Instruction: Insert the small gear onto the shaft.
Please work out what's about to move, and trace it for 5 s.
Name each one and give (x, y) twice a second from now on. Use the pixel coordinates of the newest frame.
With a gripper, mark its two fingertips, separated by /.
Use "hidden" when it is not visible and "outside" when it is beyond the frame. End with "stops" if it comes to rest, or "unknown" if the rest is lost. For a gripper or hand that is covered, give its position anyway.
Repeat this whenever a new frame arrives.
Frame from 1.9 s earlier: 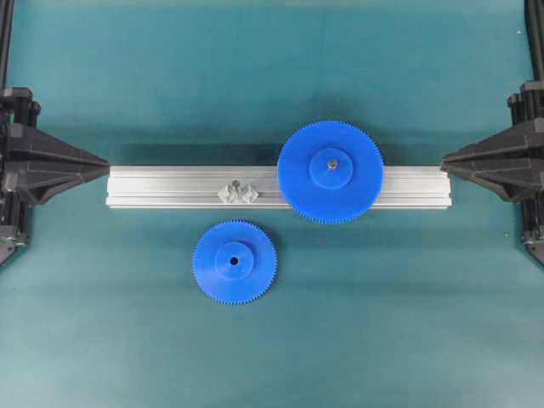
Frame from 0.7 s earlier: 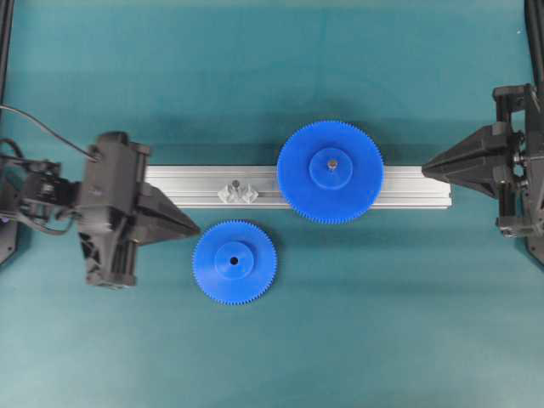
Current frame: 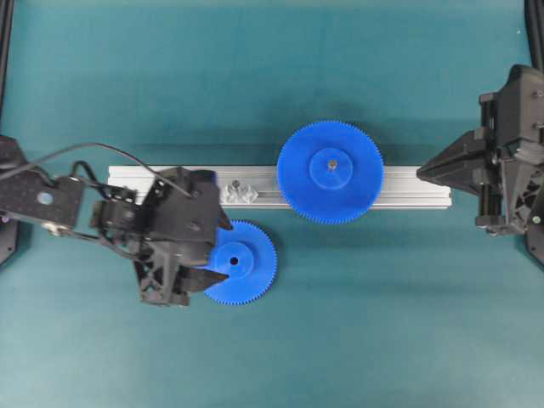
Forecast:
small blue gear: (235, 263) (235, 263) (235, 263) (235, 263) (235, 263) (235, 263) (235, 263) (233, 262) (230, 257) (228, 229) (229, 191)
robot's left gripper: (236, 227)/(229, 286) (246, 238)/(240, 293) (235, 241)/(229, 294) (239, 241)/(233, 294) (244, 234)/(241, 286) (243, 234)/(239, 286) (246, 235)/(242, 287) (241, 239)/(238, 282) (242, 235)/(239, 279) (229, 194)/(224, 242) (240, 152)/(234, 201)

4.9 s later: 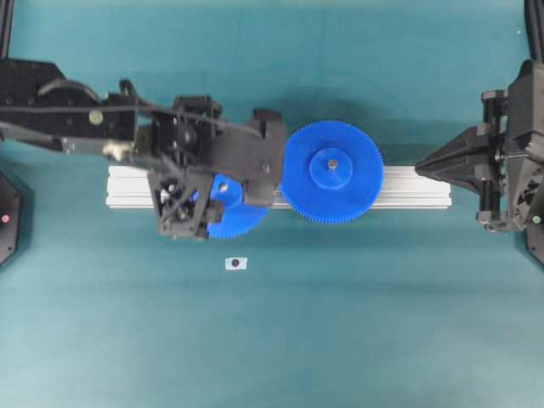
small blue gear: (227, 194) (235, 183) stops
robot's left gripper: (235, 160)/(229, 208) (245, 153)/(239, 200) (244, 161)/(239, 206) (245, 162)/(239, 207) (247, 163)/(242, 208) (251, 161)/(245, 210) (248, 161)/(242, 210) (254, 159)/(248, 208) (255, 159)/(249, 209) (247, 159)/(240, 212) (247, 157)/(241, 213)

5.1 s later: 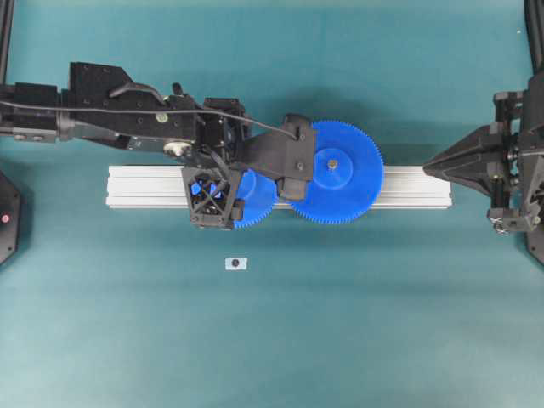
robot's left gripper: (245, 157)/(238, 213) (255, 153)/(249, 211) (249, 146)/(243, 203) (246, 155)/(242, 202) (257, 138)/(253, 187) (255, 133)/(252, 180) (230, 123)/(226, 173) (190, 123)/(188, 174) (173, 121)/(173, 173) (156, 141)/(153, 194) (156, 146)/(152, 199)
robot's right gripper: (426, 173)/(427, 166) (426, 173)/(427, 166) (426, 173)/(427, 166) (427, 172)/(427, 165) (428, 172)/(429, 165) (431, 171)/(432, 164) (434, 171)/(435, 165) (435, 171)/(435, 164) (432, 170)/(433, 163) (435, 168)/(436, 161) (438, 168)/(438, 161)

